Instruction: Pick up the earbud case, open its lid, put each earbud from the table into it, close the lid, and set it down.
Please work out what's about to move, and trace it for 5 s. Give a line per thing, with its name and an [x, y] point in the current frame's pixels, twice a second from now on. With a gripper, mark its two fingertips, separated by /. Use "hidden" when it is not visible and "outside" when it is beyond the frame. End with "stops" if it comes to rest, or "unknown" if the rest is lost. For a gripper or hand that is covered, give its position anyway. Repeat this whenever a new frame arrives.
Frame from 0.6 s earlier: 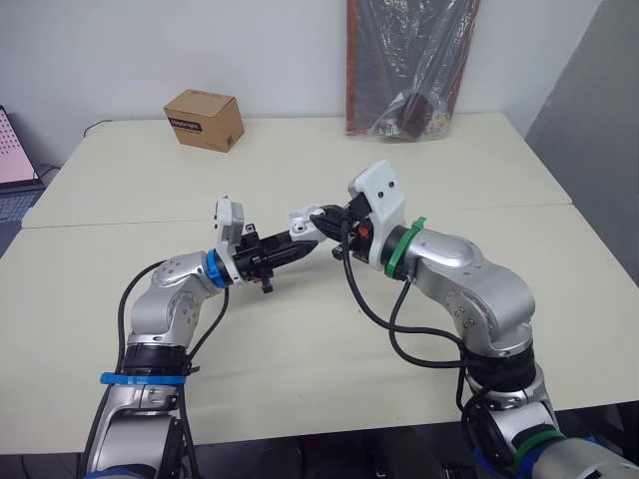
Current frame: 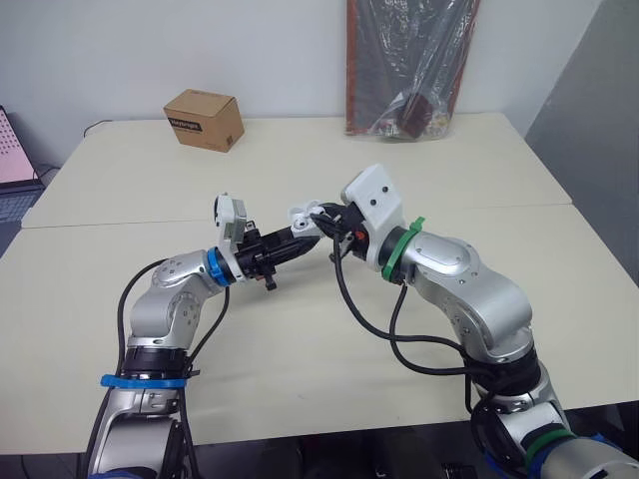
white earbud case: [309, 221] [310, 222] [310, 224] [313, 228] [316, 233] [316, 235] [314, 237] [313, 243] [313, 237] [325, 238] [326, 250]
white earbud: [316, 213] hidden [318, 221] [321, 226] [324, 228] hidden hidden hidden hidden hidden hidden
left gripper: [321, 237]/[310, 226] [321, 239]/[310, 227] [321, 241]/[310, 229] [323, 248]/[313, 234] [326, 251]/[316, 236] [325, 250]/[315, 235] [323, 251]/[313, 238] [321, 257]/[313, 244] [321, 249]/[313, 237] [332, 247]/[324, 239] [332, 259]/[325, 252]
right gripper: [310, 216]/[319, 206] [307, 217]/[319, 204] [316, 208]/[321, 202] [329, 198]/[333, 193] [319, 211]/[323, 207] [321, 219]/[324, 215] [320, 218]/[323, 214] [316, 216]/[319, 212] [329, 222]/[332, 218] [344, 241]/[347, 238] [361, 251]/[364, 247]

